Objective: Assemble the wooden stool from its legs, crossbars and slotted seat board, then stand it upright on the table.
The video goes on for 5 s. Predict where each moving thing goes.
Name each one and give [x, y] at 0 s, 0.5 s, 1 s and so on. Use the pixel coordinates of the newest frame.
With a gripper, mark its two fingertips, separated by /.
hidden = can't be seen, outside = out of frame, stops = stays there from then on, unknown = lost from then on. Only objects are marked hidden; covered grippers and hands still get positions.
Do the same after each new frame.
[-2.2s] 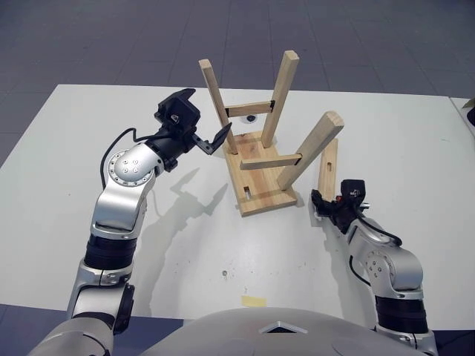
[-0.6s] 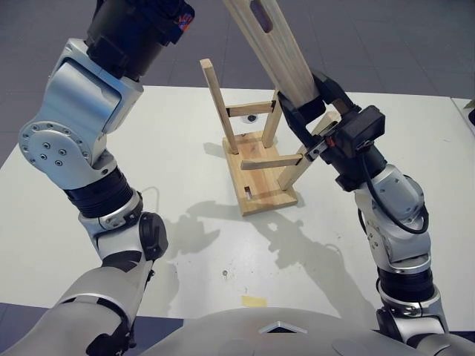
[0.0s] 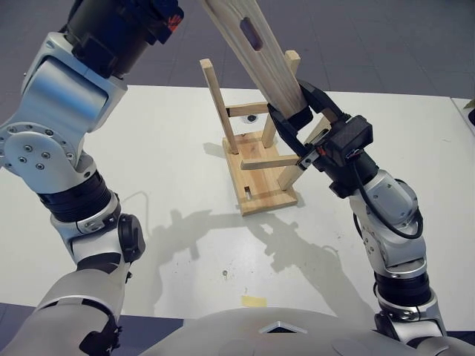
wooden stool: [267, 145] [267, 145] [249, 147] [241, 148] [242, 148] [241, 150] [242, 150] [243, 150] [245, 148] [247, 147] [252, 148]
wooden stool leg: [255, 38] [176, 27] [156, 83] [151, 104] [163, 131] [168, 139] [179, 146] [181, 148] [188, 146] [196, 143] [204, 142]
left gripper: outside outside [154, 54]/[171, 59] [139, 54]/[155, 58] [145, 84]/[160, 86] [142, 91]/[157, 93] [154, 102]/[169, 103] [160, 105]/[174, 108] [172, 103]/[186, 106] [184, 102]/[198, 105] [197, 102]/[210, 106]
right gripper: [268, 104]/[299, 80] [334, 88]/[382, 77] [302, 129]/[337, 111] [282, 159]/[300, 128] [257, 183]/[275, 153] [249, 182]/[264, 165] [250, 177]/[266, 162] [252, 175]/[267, 161] [281, 131]/[293, 122] [310, 87]/[320, 84] [330, 58]/[337, 58]

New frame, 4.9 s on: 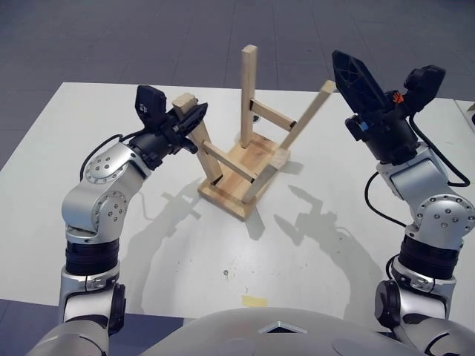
wooden stool: [249, 146] [261, 157] [273, 168] [279, 174] [276, 171] [276, 172] [277, 173] [270, 174] [242, 177] stops
wooden stool leg: [202, 141] [214, 148] [225, 156] [230, 157] [224, 153] [221, 157] [222, 157] [217, 156] [190, 151] stops
left gripper: [194, 100]/[207, 104] [211, 108]/[223, 114] [229, 117]/[239, 124] [225, 86]/[243, 96] [204, 23]/[240, 38] [231, 49]/[273, 71] [209, 23]/[256, 35] [178, 11]/[228, 14] [118, 68]/[163, 77] [134, 186]/[153, 218] [196, 190]/[206, 223]
right gripper: [334, 52]/[341, 53] [313, 83]/[323, 80] [291, 115]/[305, 108] [288, 112]/[303, 106] [310, 68]/[321, 67] [323, 68]/[332, 67] [353, 94]/[380, 95] [361, 128]/[400, 128] [301, 190]/[330, 172] [317, 225]/[339, 192] [278, 233]/[298, 194]

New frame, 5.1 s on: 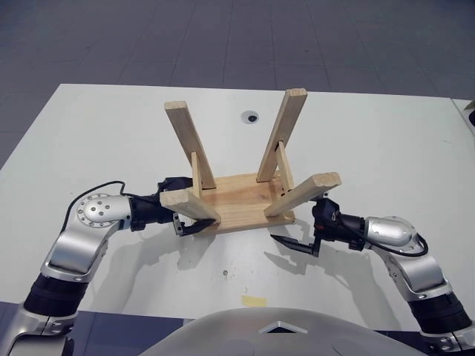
wooden stool: [243, 174] [256, 174] [232, 158] [258, 151] [266, 145] [273, 139] [272, 140] [266, 145] [268, 144] [273, 155] [278, 166]
wooden stool leg: [193, 147] [206, 144] [181, 137] [207, 136] [216, 125] [225, 115] [223, 114] [232, 109] [233, 108] [233, 128] [232, 149]
left gripper: [207, 187]/[217, 220] [223, 179]/[235, 217] [202, 169]/[216, 204] [207, 165]/[221, 203] [205, 140]/[225, 174] [203, 114]/[229, 145] [185, 146]/[207, 177] [191, 151]/[210, 185] [219, 149]/[226, 182] [224, 161]/[231, 182] [229, 173]/[236, 182]
right gripper: [270, 235]/[289, 195] [281, 236]/[295, 195] [280, 227]/[294, 189] [279, 218]/[296, 183] [287, 205]/[307, 173] [296, 191]/[318, 164] [290, 180]/[309, 150] [286, 202]/[305, 172] [290, 194]/[309, 171] [297, 194]/[308, 180] [304, 194]/[307, 189]

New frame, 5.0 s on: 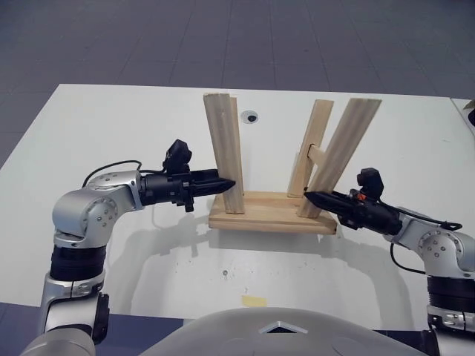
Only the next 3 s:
wooden stool: [278, 166] [274, 158] [270, 150] [269, 152] [266, 158] [268, 139] [272, 103]
wooden stool leg: [232, 149] [232, 154] [231, 158] [230, 160] [227, 165] [221, 146] [236, 135]
left gripper: [229, 173]/[236, 182] [209, 168]/[217, 192] [188, 163]/[199, 202] [207, 176]/[215, 200] [221, 190]/[225, 203] [219, 156]/[227, 164] [230, 101]/[237, 96]
right gripper: [304, 194]/[307, 189] [315, 198]/[328, 185] [327, 202]/[348, 181] [311, 200]/[328, 185] [298, 204]/[311, 194] [326, 158]/[331, 160] [360, 100]/[371, 88]

